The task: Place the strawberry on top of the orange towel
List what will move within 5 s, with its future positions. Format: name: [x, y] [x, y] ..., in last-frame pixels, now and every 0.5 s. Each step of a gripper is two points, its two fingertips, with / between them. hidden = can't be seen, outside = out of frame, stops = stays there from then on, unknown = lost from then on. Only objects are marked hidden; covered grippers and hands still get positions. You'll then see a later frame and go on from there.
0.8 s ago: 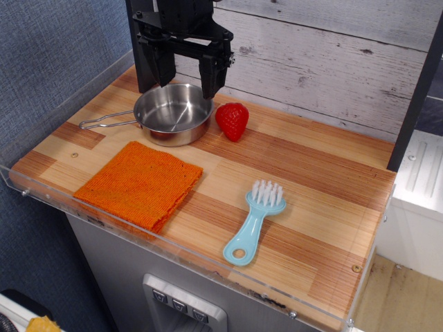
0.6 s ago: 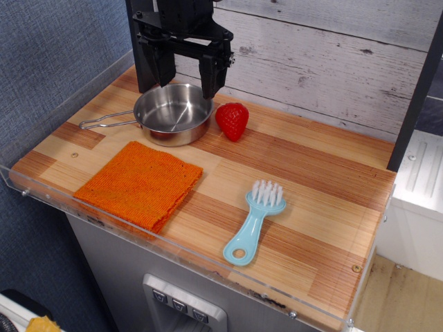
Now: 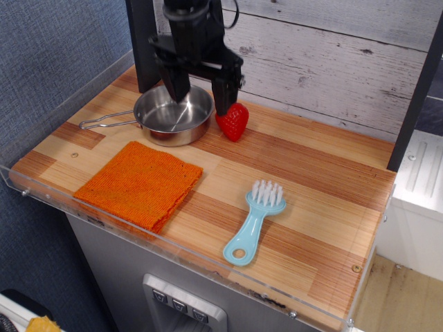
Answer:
red strawberry: [233, 120] [233, 120] [235, 121] [250, 123] [251, 123] [231, 111] [190, 115] [162, 145] [155, 164] [143, 172] [136, 172]
black robot gripper: [179, 101]/[223, 114] [202, 105]/[243, 112] [216, 110]/[252, 116] [223, 122]/[258, 129] [226, 127]/[258, 134] [209, 118]/[240, 122] [167, 121]/[197, 126] [139, 146]/[168, 156] [132, 163]/[160, 176] [119, 169]/[145, 185] [116, 141]/[145, 157]

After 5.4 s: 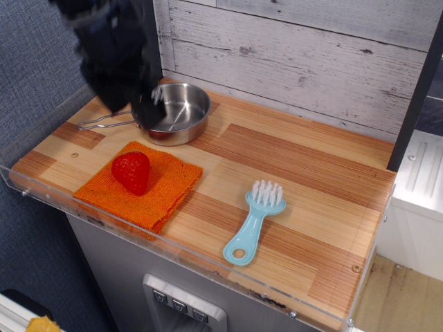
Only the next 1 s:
black robot gripper: [116, 112]/[150, 128] [129, 95]/[167, 108] [127, 99]/[167, 114]

